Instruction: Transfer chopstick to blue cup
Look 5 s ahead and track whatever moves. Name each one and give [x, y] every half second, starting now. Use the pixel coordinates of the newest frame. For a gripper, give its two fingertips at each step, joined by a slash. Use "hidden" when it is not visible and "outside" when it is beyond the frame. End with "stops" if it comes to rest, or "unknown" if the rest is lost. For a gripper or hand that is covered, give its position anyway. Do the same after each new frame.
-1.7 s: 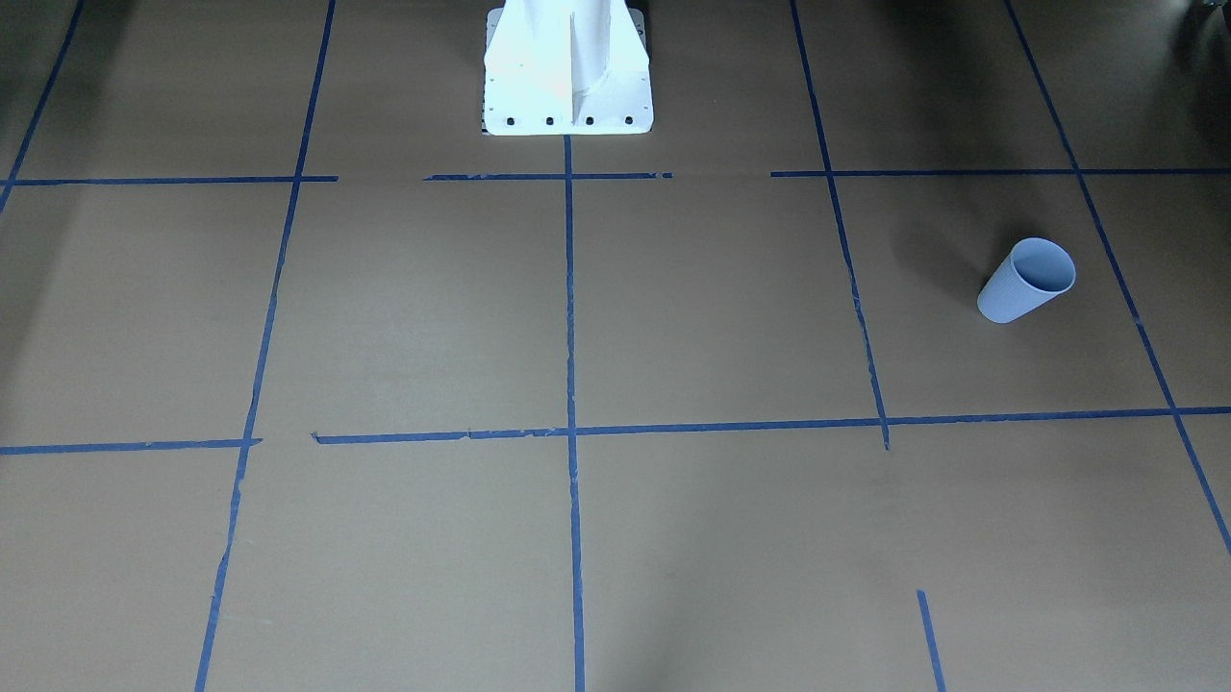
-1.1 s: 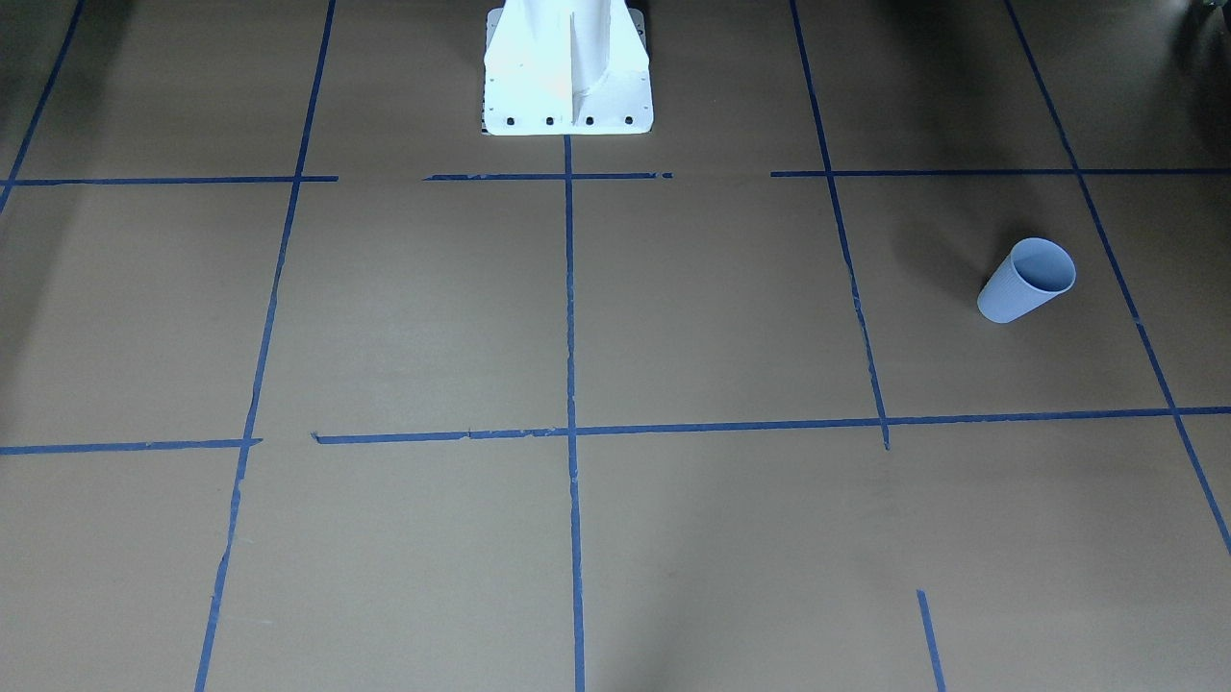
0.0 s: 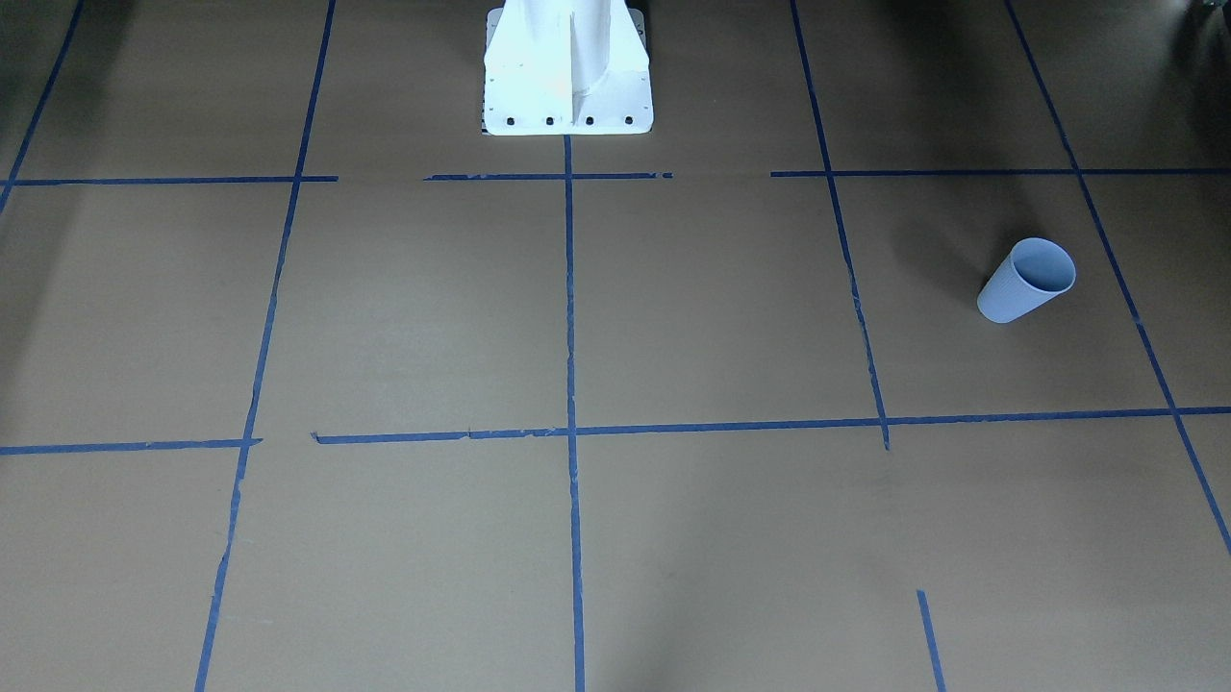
blue cup: [1025, 281] [1025, 281] [1025, 281] [1025, 281] [1025, 281] [1025, 281] [1025, 281] [1012, 277] [968, 265] [925, 252] [730, 265]
robot's left gripper: outside outside outside/[1212, 247] [1181, 257]/[1128, 257] [1120, 262]/[1061, 262] [1087, 259]/[1029, 259] [1094, 263]/[1036, 264] [1068, 268]/[1045, 269] [1049, 253]/[1047, 253] [994, 232]/[991, 232] [745, 249]/[742, 250]

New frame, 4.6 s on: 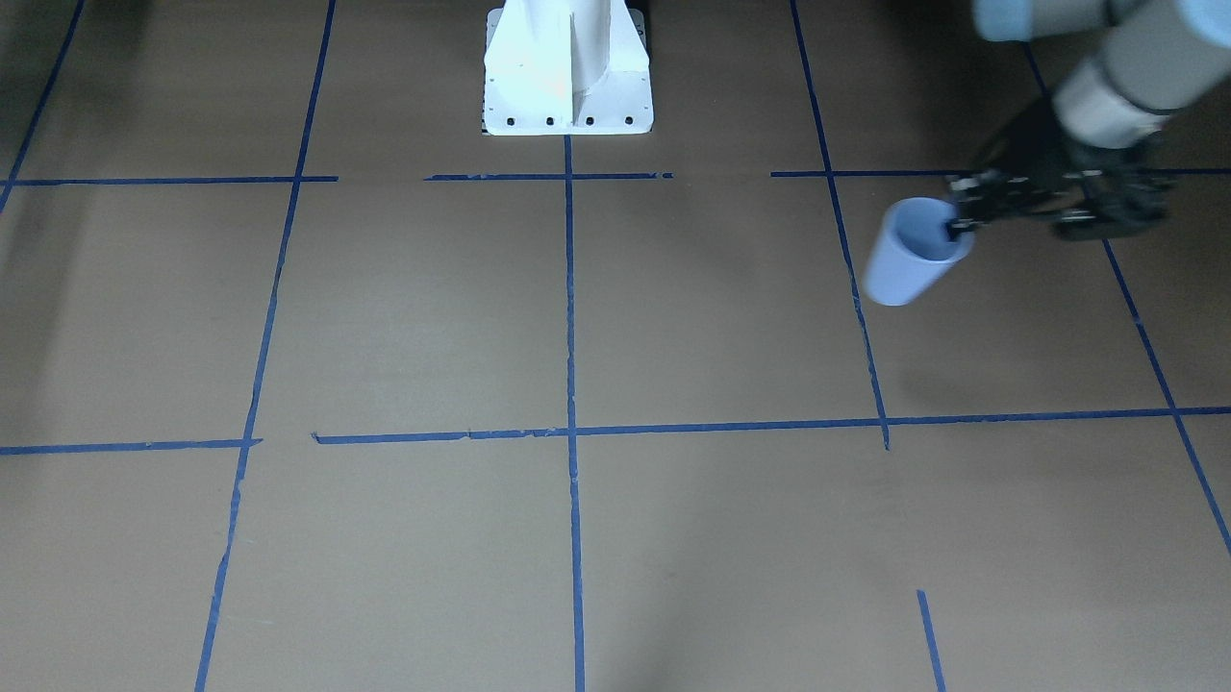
blue cup: [916, 250] [681, 269] [612, 283] [565, 297] stops
robot's left gripper: [953, 235]/[949, 236] [705, 252]/[701, 253] [602, 287]/[599, 287] [592, 282]/[590, 283] [591, 279]/[587, 280] [638, 268]/[579, 274] [704, 285]/[633, 291] [764, 290]/[693, 295] stops

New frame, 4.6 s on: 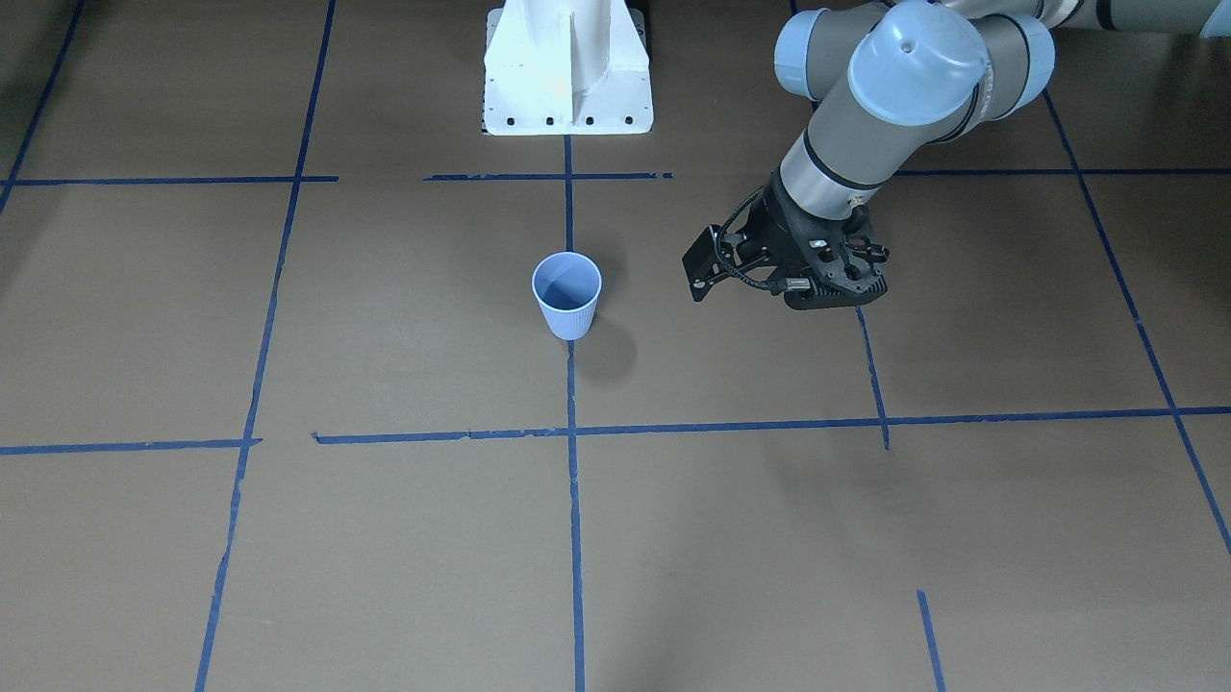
pink chopstick: hidden hidden hidden hidden hidden hidden hidden hidden hidden [10, 273] [119, 257]
robot's left gripper: [768, 289]/[697, 294] [768, 289]/[697, 294] [768, 289]/[697, 294] [768, 289]/[697, 293] [767, 288]/[696, 293] [767, 287]/[696, 292] [765, 286]/[694, 291] [767, 282]/[696, 286] [865, 306]/[787, 305] [1058, 353]/[967, 343] [1229, 358]/[1131, 340]
robot's right gripper: outside outside outside outside outside outside outside outside outside outside [51, 267]/[43, 264]

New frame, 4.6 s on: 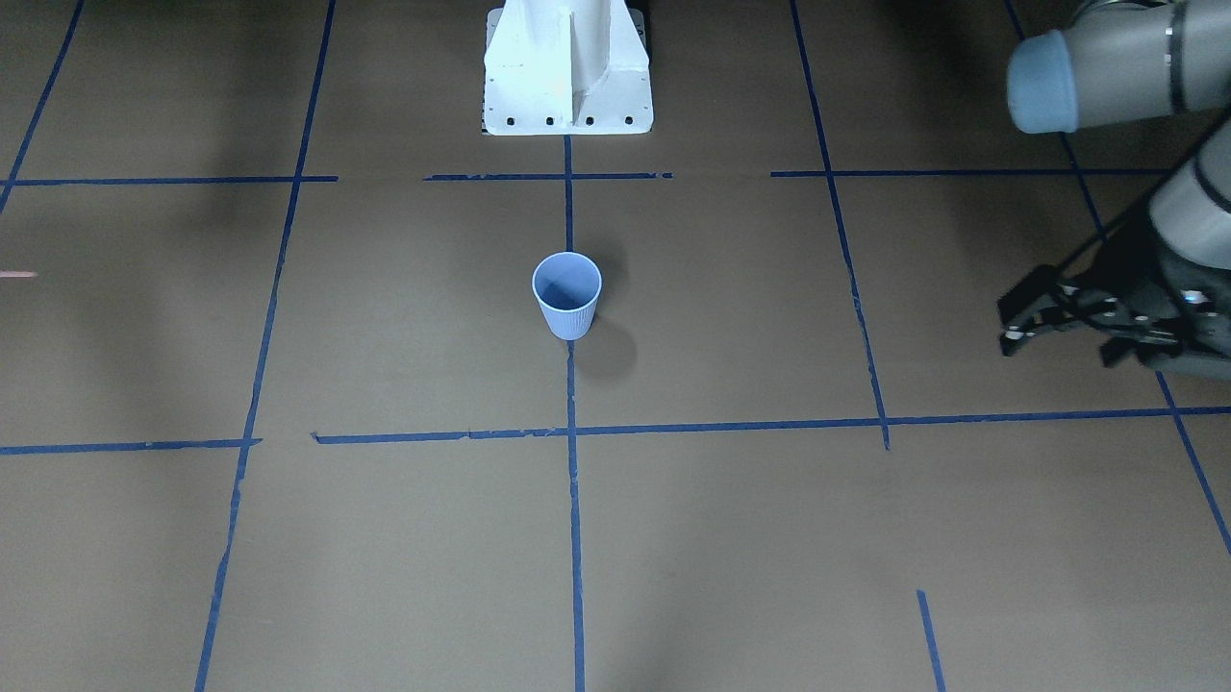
pink chopstick: [10, 273] [148, 252] [287, 232] [425, 211] [497, 219] [523, 246] [540, 276] [556, 306] stops
robot's left gripper: [1096, 359]/[1003, 348] outside/[1165, 334] outside outside outside outside outside outside outside outside outside
robot's right gripper: outside [97, 257]/[89, 254] [284, 225]/[276, 223] [416, 215]/[408, 213] [494, 222]/[485, 220] [551, 250]/[542, 249] [551, 256]/[543, 255] [572, 253]/[530, 247] [555, 232]/[468, 220] [259, 213]/[152, 212] outside

